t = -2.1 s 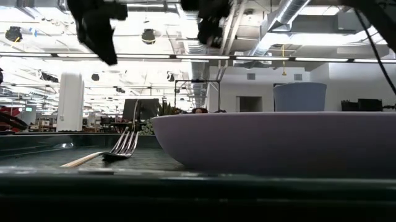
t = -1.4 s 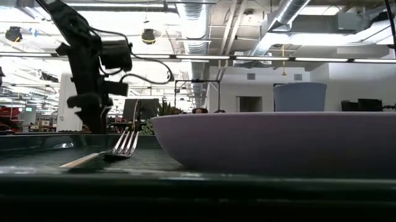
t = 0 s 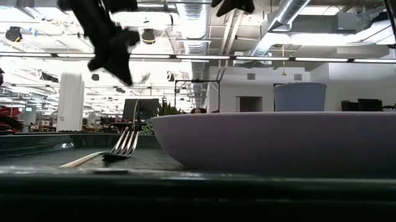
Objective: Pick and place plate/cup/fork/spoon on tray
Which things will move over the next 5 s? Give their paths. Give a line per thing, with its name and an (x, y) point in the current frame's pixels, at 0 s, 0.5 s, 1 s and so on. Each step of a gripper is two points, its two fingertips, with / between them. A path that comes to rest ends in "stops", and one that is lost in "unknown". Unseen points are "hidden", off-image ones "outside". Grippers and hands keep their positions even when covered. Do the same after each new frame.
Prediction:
metal spoon: (131, 85) (134, 64) (137, 52) (139, 53) (140, 54) (143, 53) (139, 54) (125, 59) (76, 81) (45, 95) (48, 108)
robot's left gripper: (131, 87)/(131, 87) (146, 48)/(146, 48) (145, 48)/(145, 48) (148, 54)/(148, 54) (150, 53)/(150, 53) (152, 51)/(152, 51) (151, 51)/(153, 50) (120, 47)/(125, 36) (103, 24)/(108, 10) (97, 23)/(100, 8) (99, 24)/(102, 10)
robot's right gripper: (212, 5)/(217, 16) (168, 19)/(176, 30) (165, 26)/(172, 36) (158, 31)/(166, 41) (161, 36)/(169, 45) (165, 40)/(166, 41) (165, 39)/(165, 39) (155, 54)/(155, 54) (115, 74)/(115, 74) (84, 84)/(84, 84) (84, 88)/(84, 88)

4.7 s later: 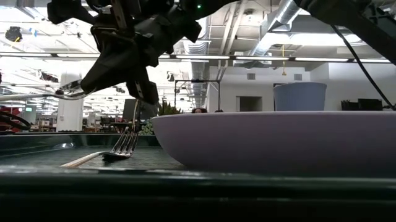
metal spoon: (46, 94) (49, 117) (52, 136) (51, 137) (44, 133) (41, 134) (45, 138) (47, 139) (46, 139) (46, 139) (47, 144)
robot's right gripper: (85, 85)/(85, 85) (86, 90)/(86, 90) (88, 120)/(88, 120) (84, 120)/(84, 120) (75, 117)/(76, 118) (71, 123)/(73, 126) (70, 121)/(76, 129) (68, 117)/(79, 132) (57, 107)/(73, 132) (57, 107)/(73, 132) (56, 112)/(75, 138)

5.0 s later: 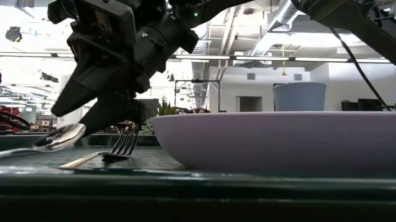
metal spoon: (47, 144) (51, 153) (51, 153) (51, 153) (51, 153) (51, 153) (51, 153) (47, 153) (43, 152) stops
robot's left gripper: (100, 26)/(106, 14) (100, 27)/(105, 15) (99, 28)/(104, 17) (98, 29)/(103, 18) (98, 29)/(103, 18) (98, 29)/(103, 18) (98, 29)/(103, 18) (98, 29)/(104, 19) (98, 29)/(103, 18) (90, 53)/(98, 45) (84, 72)/(84, 72)
robot's right gripper: (56, 112)/(75, 138) (90, 104)/(103, 119) (93, 106)/(103, 117) (100, 120)/(101, 121) (100, 128)/(100, 129) (95, 132)/(96, 133) (87, 127)/(88, 127) (97, 132)/(98, 133) (97, 140)/(98, 141) (117, 119)/(117, 119) outside

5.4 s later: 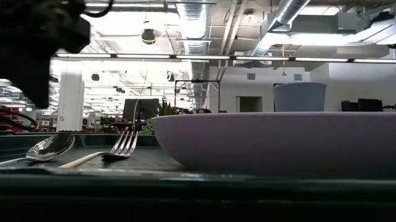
robot's left gripper: (47, 105)/(47, 105) (26, 139)/(26, 139) (55, 137)/(55, 137) (44, 135)/(44, 135) (57, 136)/(57, 136) (51, 136)/(51, 136) (58, 135)/(58, 135) (70, 133)/(70, 133) outside outside outside

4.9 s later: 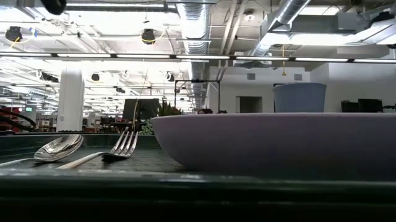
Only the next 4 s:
robot's left gripper: outside outside (76, 16)/(76, 16) (79, 28)/(79, 28) stops
robot's right gripper: outside outside (339, 6)/(337, 9) (324, 46)/(323, 48) stops

